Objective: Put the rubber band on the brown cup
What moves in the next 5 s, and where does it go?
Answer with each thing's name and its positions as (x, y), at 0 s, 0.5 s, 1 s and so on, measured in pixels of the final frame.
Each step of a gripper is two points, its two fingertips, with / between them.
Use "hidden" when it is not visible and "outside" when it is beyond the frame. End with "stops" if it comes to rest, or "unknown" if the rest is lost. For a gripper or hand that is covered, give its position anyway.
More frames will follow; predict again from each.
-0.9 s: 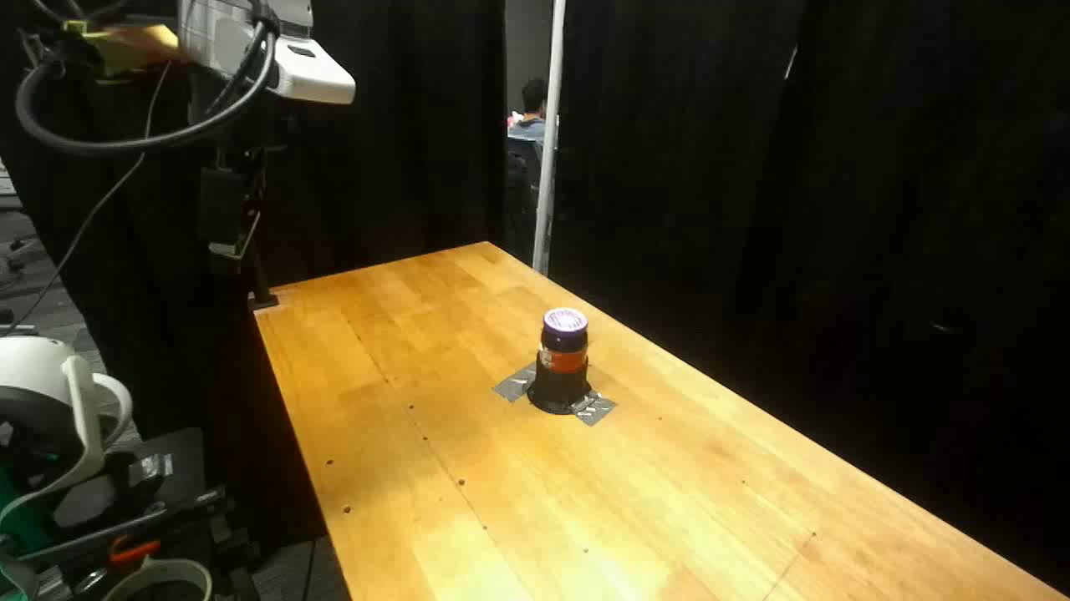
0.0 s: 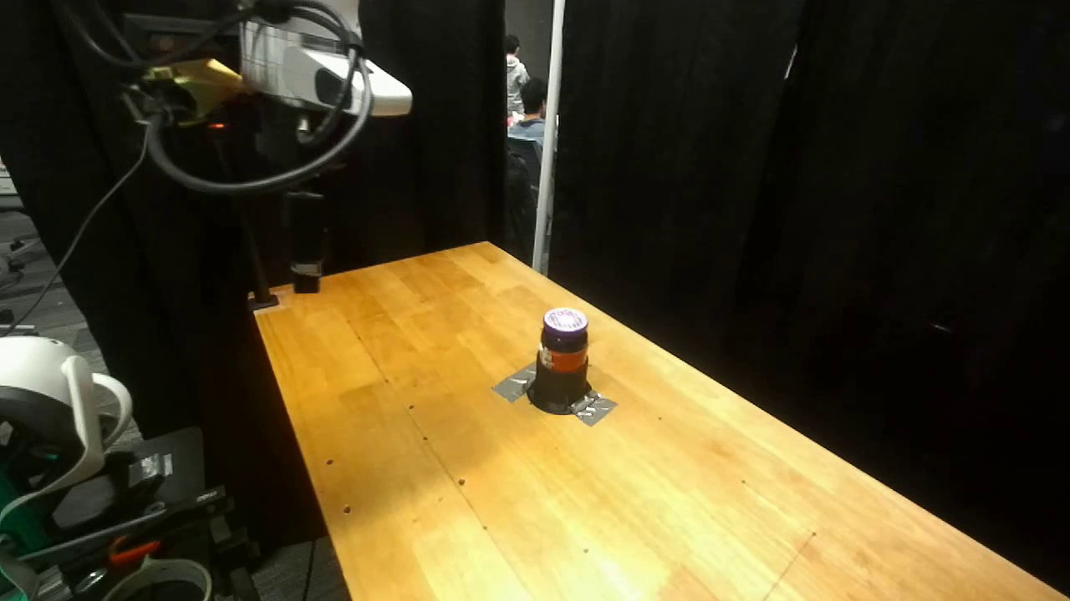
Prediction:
thin rubber band: (309, 262) (418, 271) (527, 280) (574, 293) (584, 311) (580, 322) (568, 328) (557, 333) (547, 338) (548, 347) (550, 350)
gripper: (312, 289)/(309, 250) (478, 297)/(444, 269) (565, 302)/(522, 277) (596, 319)/(552, 293) (605, 337)/(561, 311) (598, 351)/(555, 323) (585, 351)/(542, 323) (573, 356)/(530, 327) (555, 365)/(512, 336) (540, 375)/(512, 355) (519, 377)/(511, 371)

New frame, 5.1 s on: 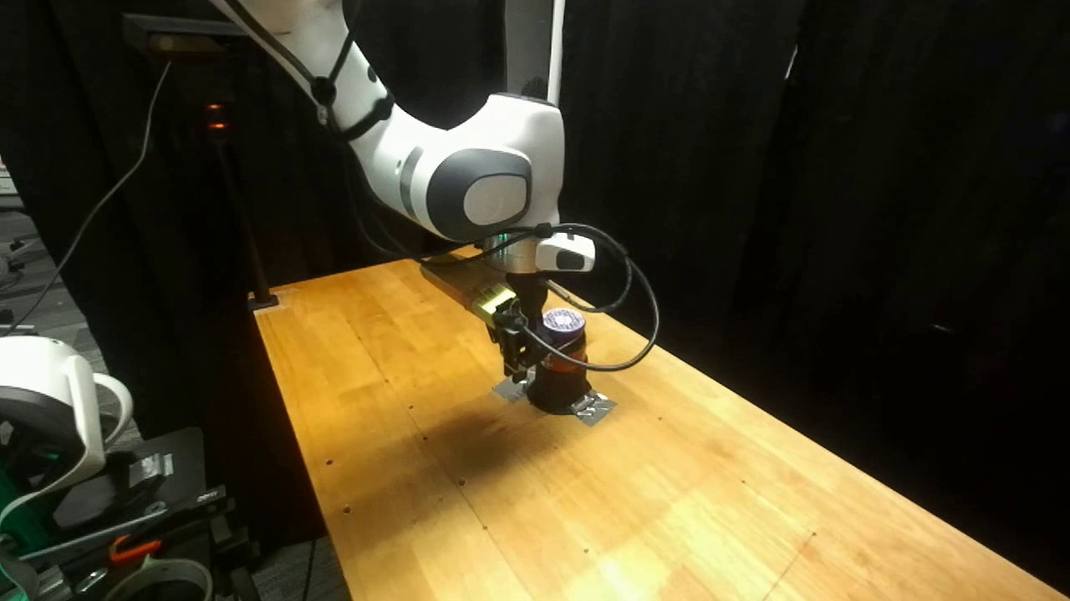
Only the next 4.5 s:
gripper: (518, 379)/(510, 372) (518, 384)/(510, 377) (529, 381)/(521, 374) (520, 373)/(513, 366) (505, 360)/(497, 353) (503, 353)/(496, 345) (507, 348)/(500, 341) (495, 367)/(489, 360) (456, 440)/(451, 431) (408, 523)/(401, 508)

